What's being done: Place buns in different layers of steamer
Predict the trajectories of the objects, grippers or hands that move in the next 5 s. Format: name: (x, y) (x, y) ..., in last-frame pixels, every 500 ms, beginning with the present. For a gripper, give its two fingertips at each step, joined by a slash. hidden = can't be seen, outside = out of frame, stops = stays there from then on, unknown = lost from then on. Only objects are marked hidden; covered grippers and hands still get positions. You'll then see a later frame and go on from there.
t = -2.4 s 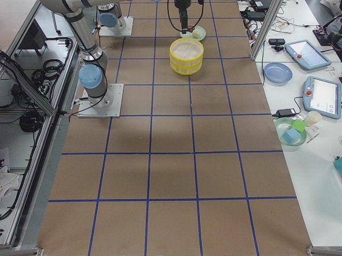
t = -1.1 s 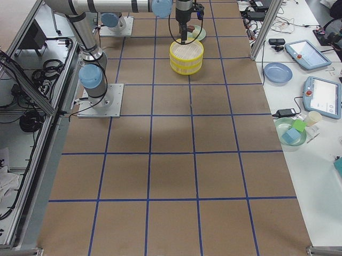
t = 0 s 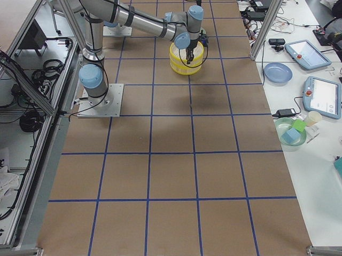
yellow steamer layer: (186, 53) (186, 42) (183, 34) (179, 32) (182, 40) (183, 44) (183, 44) (183, 44) (183, 44) (183, 46) (182, 47)
robot's left gripper: (198, 7)/(199, 14) (200, 20)/(201, 27) (200, 27)/(200, 34) (197, 30)/(196, 37) (196, 31)/(195, 38) (197, 34)/(197, 35) (202, 27)/(202, 28) (199, 36)/(199, 36) (191, 47)/(192, 47) (189, 47)/(190, 50) (189, 44)/(190, 50)
robot's right gripper: (187, 60)/(188, 64) (189, 56)/(189, 56) (184, 42)/(184, 43) (180, 42)/(181, 43) (185, 56)/(185, 57) (185, 60)/(185, 61) stops

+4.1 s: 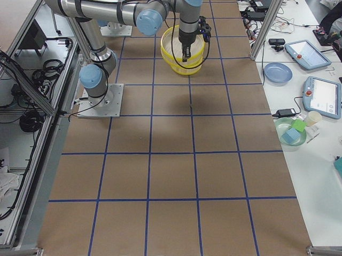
yellow steamer layer: (183, 44) (183, 46) (182, 48) (184, 50) (187, 53) (188, 51) (188, 50) (187, 51) stops
robot's left gripper: (191, 47)/(191, 48) (189, 46)/(190, 50) (189, 44)/(190, 50) (191, 40)/(192, 46) (199, 27)/(200, 34) (198, 18)/(197, 26) (194, 23)/(191, 30) (192, 27)/(188, 34) (191, 31)/(189, 34) (194, 29)/(193, 31) (198, 22)/(198, 23)
robot's right gripper: (185, 60)/(185, 61) (184, 60)/(184, 61) (183, 61)/(183, 62) (187, 67)/(187, 68) (191, 66)/(191, 66) (189, 58)/(190, 59) (191, 58)/(192, 59) (190, 61)/(190, 61) (189, 62)/(189, 62) (189, 55)/(190, 60) (183, 28)/(185, 37)

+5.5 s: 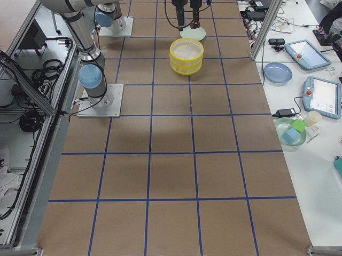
brown bun: (195, 25) (189, 36) (186, 42) (186, 44) stops
robot's left gripper: (195, 28)/(195, 28) (189, 39)/(189, 39) (185, 40)/(189, 43) (185, 36)/(189, 40) (189, 16)/(191, 22) outside/(186, 4) outside outside stops

